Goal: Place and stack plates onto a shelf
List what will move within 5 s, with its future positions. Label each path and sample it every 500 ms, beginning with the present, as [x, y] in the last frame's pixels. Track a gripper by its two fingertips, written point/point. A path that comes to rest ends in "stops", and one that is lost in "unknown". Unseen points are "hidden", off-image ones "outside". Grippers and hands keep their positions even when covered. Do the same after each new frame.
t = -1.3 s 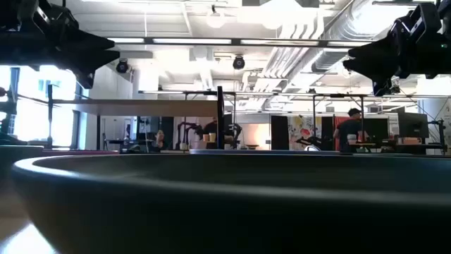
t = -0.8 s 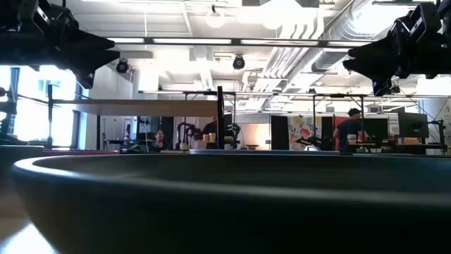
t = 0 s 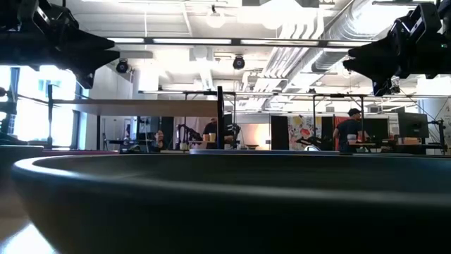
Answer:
robot's left gripper: [119, 54]/[114, 45] [119, 54]/[114, 45] [119, 54]/[115, 45] [122, 53]/[119, 42] [122, 46]/[120, 35] [121, 44]/[120, 33] [114, 15]/[111, 3] outside outside outside [141, 17]/[144, 10]
robot's right gripper: [348, 53]/[344, 61] [348, 53]/[344, 61] [348, 53]/[344, 61] [348, 53]/[344, 61] [348, 53]/[344, 61] [347, 48]/[344, 58] [352, 25]/[349, 36] outside outside [319, 16]/[323, 21] [323, 66]/[329, 69]

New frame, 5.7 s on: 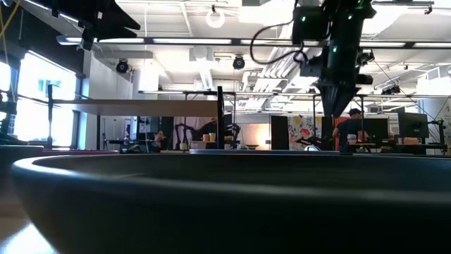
small black plate: hidden hidden hidden hidden hidden hidden hidden [371, 149] [367, 140] [348, 122] [314, 99]
robot's right gripper: [326, 119]/[333, 119] [332, 142]/[338, 140] [334, 155]/[340, 152] [336, 163]/[342, 160] [339, 164]/[344, 160] [342, 161]/[342, 161] [349, 160]/[349, 160] [345, 149]/[345, 149] [339, 132]/[339, 132] [328, 107]/[328, 107] [299, 79]/[299, 79]

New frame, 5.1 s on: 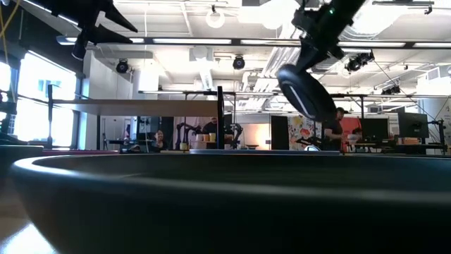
small black plate: [307, 94] [285, 70] [263, 52] [240, 45] [222, 39] [220, 38] [218, 43] [219, 45] [220, 44] [221, 38] [219, 38]
robot's left gripper: [134, 41]/[138, 32] [135, 31]/[139, 22] [130, 5]/outside [140, 4]/outside [151, 34]/[157, 26] [165, 35]/[171, 26] [172, 47]/[178, 39] [175, 58]/[182, 51] [181, 60]/[183, 58] stops
robot's right gripper: [294, 72]/[294, 72] [276, 42]/[276, 42] [256, 36]/[256, 36] [237, 29]/[237, 29] [233, 24]/[233, 24] [238, 23]/[238, 23] [238, 28]/[238, 28] stops

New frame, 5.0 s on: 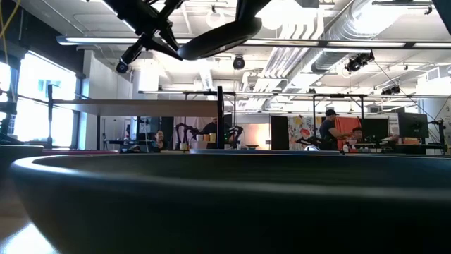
small black plate: [219, 38] [213, 45] [187, 53] [159, 69] [142, 73] [132, 81] [127, 85] [125, 89] [124, 92] stops
robot's left gripper: [183, 59]/[184, 58] [178, 62]/[178, 62] [154, 62]/[155, 62] [127, 72]/[127, 72] [111, 67]/[111, 67] [100, 77]/[100, 77] [93, 78]/[94, 78] [92, 84]/[93, 84] [89, 91]/[90, 91] stops
robot's right gripper: [240, 30]/[239, 30] [248, 29]/[241, 27] [249, 20]/[243, 19] [249, 26]/[244, 26] [250, 31]/[245, 31] [250, 31]/[245, 30] [251, 31]/[247, 31] stops

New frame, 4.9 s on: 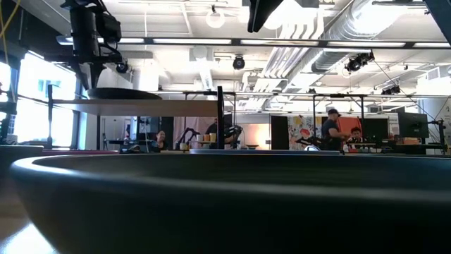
small black plate: [125, 95] [125, 95] [125, 95] [125, 95] [125, 95] [125, 95] [124, 95] [121, 94] [114, 94] stops
robot's left gripper: [89, 91]/[93, 91] [88, 89]/[91, 89] [73, 76]/[77, 76] [113, 70]/[116, 69] [130, 91]/[133, 90] [124, 96]/[127, 96] [125, 103]/[128, 103] [119, 103]/[122, 103] [110, 101]/[113, 101] [115, 96]/[118, 96] [134, 61]/[136, 59]

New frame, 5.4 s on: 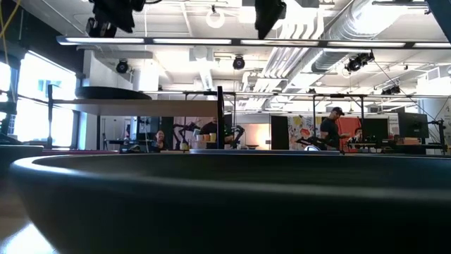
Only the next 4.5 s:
blue plate: [264, 158] [264, 158] [264, 158] [264, 158] [264, 158] [264, 158] [264, 157] [264, 146] [264, 132] [246, 84]
large dark green plate: [268, 205] [268, 205] [268, 205] [268, 205] [268, 205] [268, 205] [268, 205] [250, 209] [236, 213] [236, 213]
robot's left gripper: [130, 33]/[132, 29] [110, 9]/[110, 4] [105, 2]/outside [101, 1]/outside [103, 3]/outside [106, 6]/[105, 1] [114, 13]/[113, 9] [113, 14]/[113, 9] [115, 16]/[115, 10] [118, 21]/[118, 9]
robot's right gripper: [258, 31]/[260, 40] [302, 87]/[308, 90] [324, 139]/[336, 136] [306, 147]/[319, 144] [302, 152]/[314, 147] [306, 162]/[317, 158] [304, 162]/[305, 162] [304, 147]/[304, 147] [290, 107]/[290, 107] [276, 59]/[276, 59]

